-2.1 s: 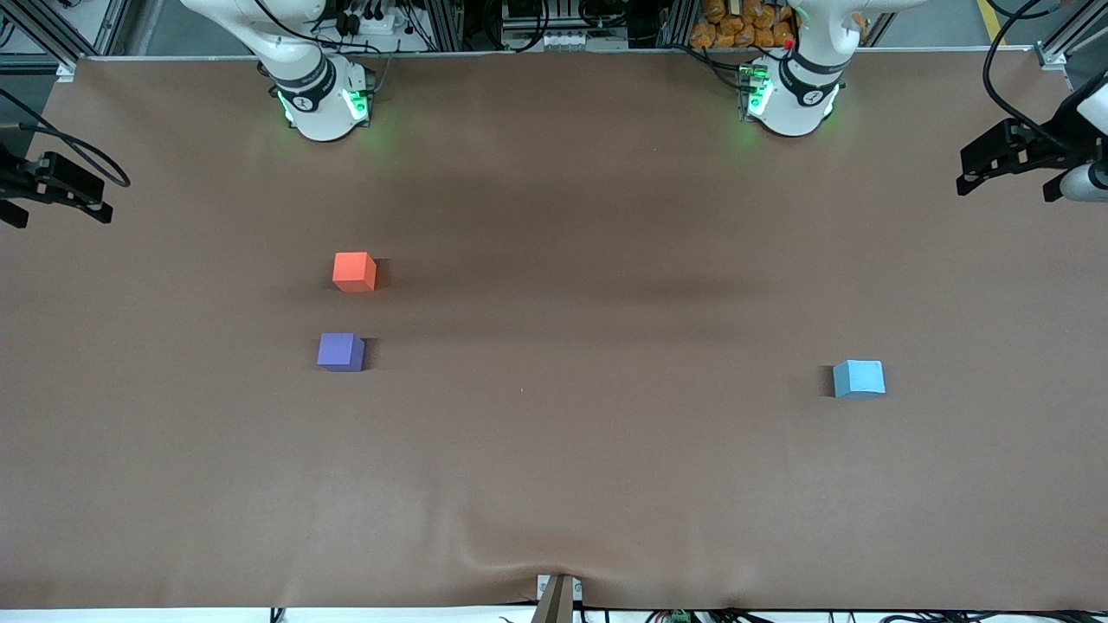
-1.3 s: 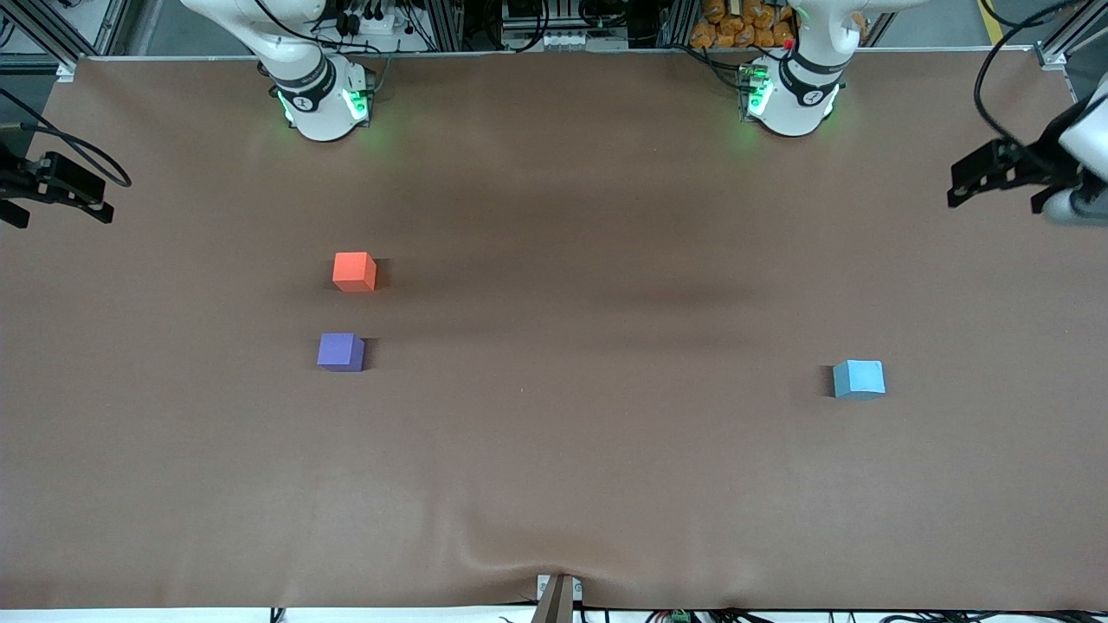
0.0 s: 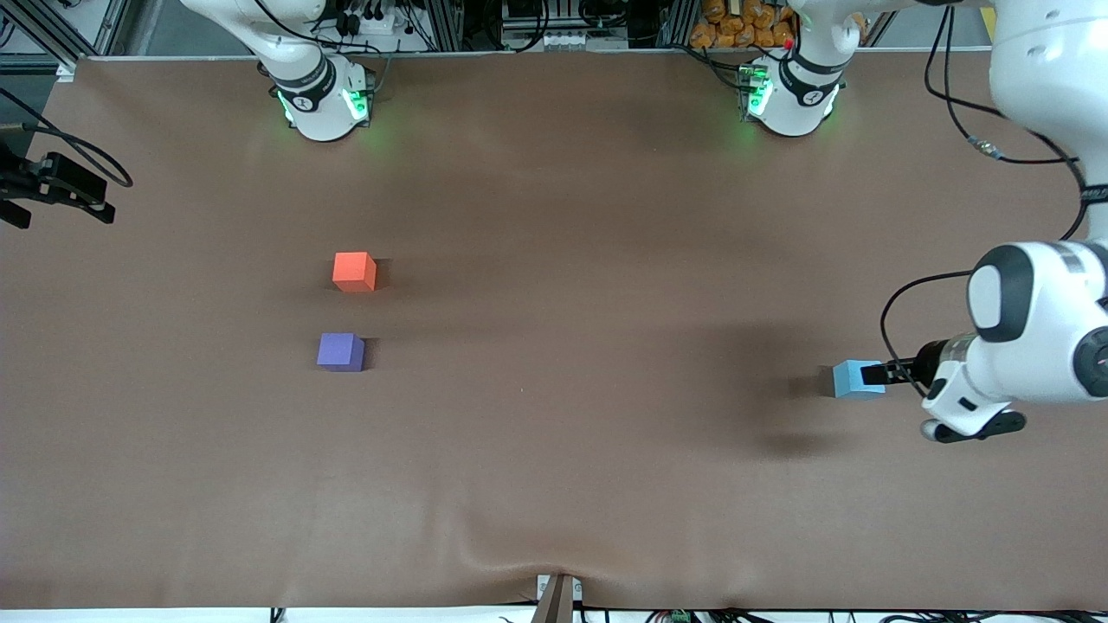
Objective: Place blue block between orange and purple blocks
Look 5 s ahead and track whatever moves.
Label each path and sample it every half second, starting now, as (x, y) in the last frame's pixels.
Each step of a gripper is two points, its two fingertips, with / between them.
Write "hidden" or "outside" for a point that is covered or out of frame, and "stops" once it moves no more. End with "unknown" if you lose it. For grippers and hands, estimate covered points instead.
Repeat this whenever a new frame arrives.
light blue cube: (859, 379) (859, 379) (857, 379) (854, 379) (837, 382) (760, 370) hidden (511, 286) (513, 292) stops
robot's left gripper: (865, 373)/(916, 364) (851, 371)/(902, 372) (830, 379)/(877, 380) (833, 378)/(864, 379) (831, 390)/(863, 390) (753, 378)/(786, 377) (575, 328)/(609, 329) (495, 280)/(525, 283) (470, 273)/(517, 280) (497, 210)/(561, 218) (728, 198)/(803, 192)
robot's right gripper: (30, 221)/(109, 216) (33, 221)/(112, 216) (33, 221)/(112, 216) (33, 221)/(112, 216) (33, 221)/(112, 216) (34, 221)/(112, 216) (34, 221)/(112, 216) (37, 222)/(116, 217) (79, 243)/(153, 235) (201, 262)/(266, 242) (306, 281)/(364, 270)

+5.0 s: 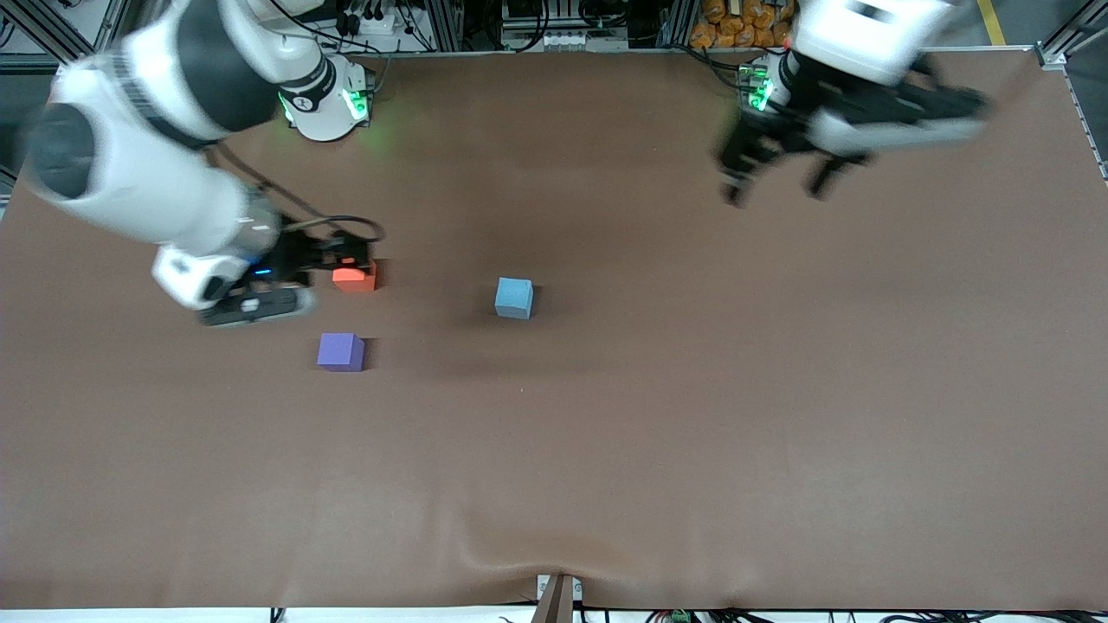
light blue cube: (514, 298) (514, 298) (514, 298) (514, 298) (514, 298) (514, 298) (514, 298) (514, 298) (514, 298) (465, 292) (391, 293)
robot's left gripper: (744, 205)/(819, 198) (984, 279)/(1062, 272) (894, 294)/(952, 296) (844, 265)/(891, 267) (843, 238)/(890, 239) (837, 240)/(883, 240) (830, 290)/(877, 292) (832, 378)/(884, 384) (866, 335)/(931, 341) (890, 258)/(962, 266) (916, 225)/(992, 235)
robot's right gripper: (315, 279)/(373, 269) (396, 281)/(449, 276) (436, 264)/(489, 266) (449, 269)/(499, 273) (475, 278)/(523, 282) (483, 282)/(530, 285) (490, 288)/(536, 290) (492, 294)/(537, 295) (496, 298)/(532, 297) (475, 288)/(506, 289) (341, 275)/(374, 280)

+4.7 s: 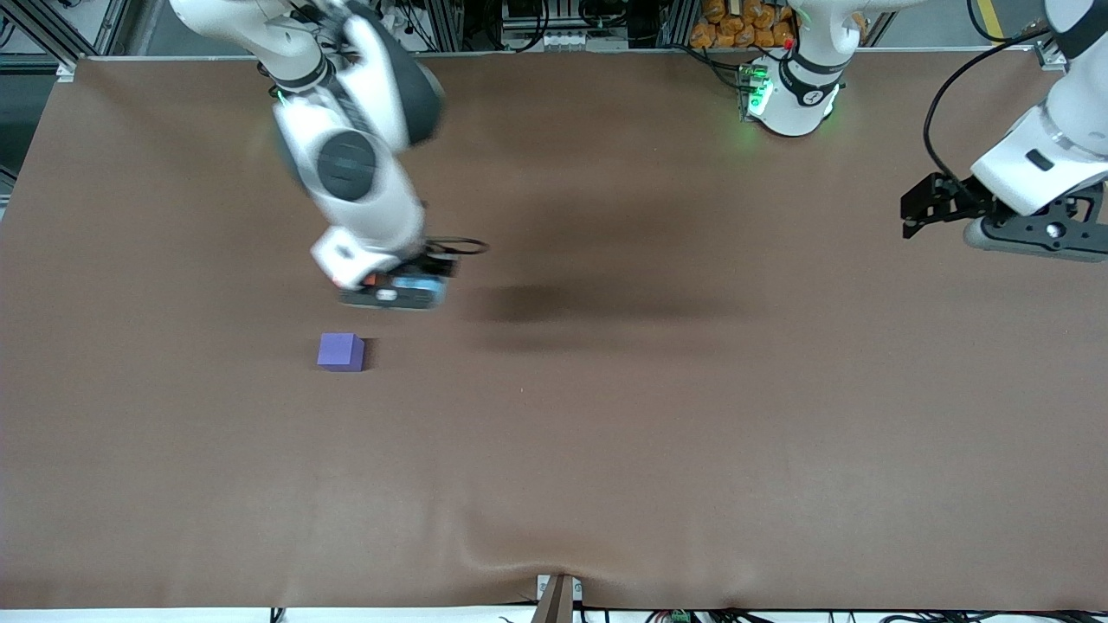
light blue cube: (417, 287) (366, 300) (333, 306) (333, 306) (343, 308) stops
robot's left gripper: (908, 233)/(982, 243) (919, 213)/(996, 221) (932, 204)/(1008, 205) (928, 210)/(1003, 210) (918, 224)/(990, 224) stops
robot's right gripper: (399, 275)/(434, 277) (332, 287)/(364, 289) (310, 302)/(339, 303) (313, 302)/(341, 302) (325, 306)/(352, 306) (332, 310)/(358, 309) (332, 311)/(360, 310) (302, 305)/(350, 305) (146, 302)/(206, 307) (2, 258)/(70, 262) (48, 216)/(119, 227)

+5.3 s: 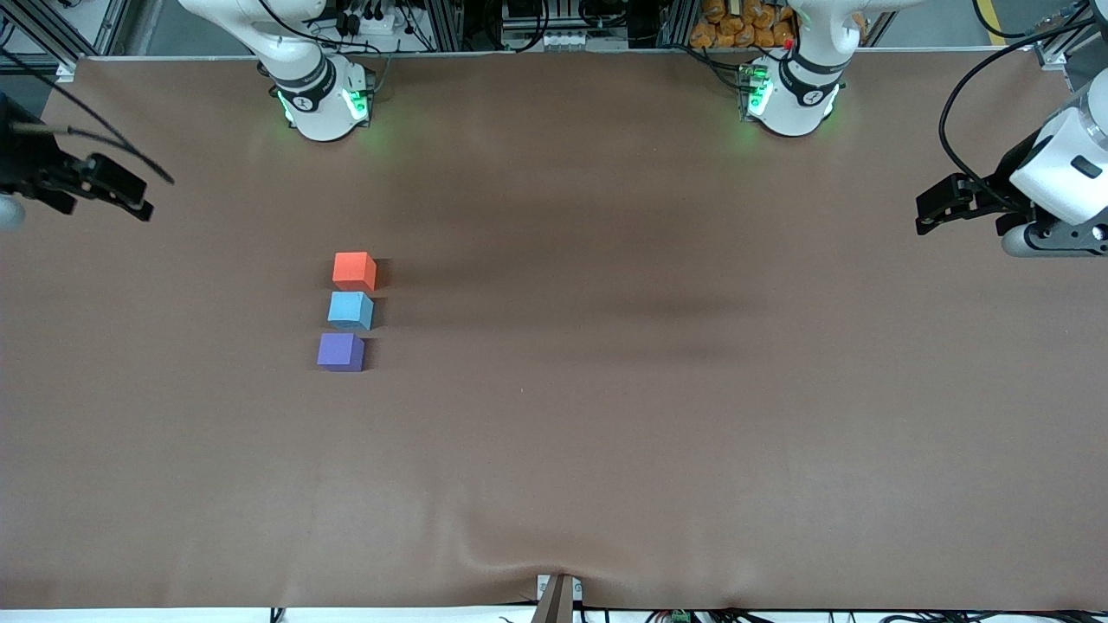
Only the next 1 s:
robot's right gripper: (74, 208)/(146, 215) (8, 211)/(96, 206) (19, 223)/(100, 220)

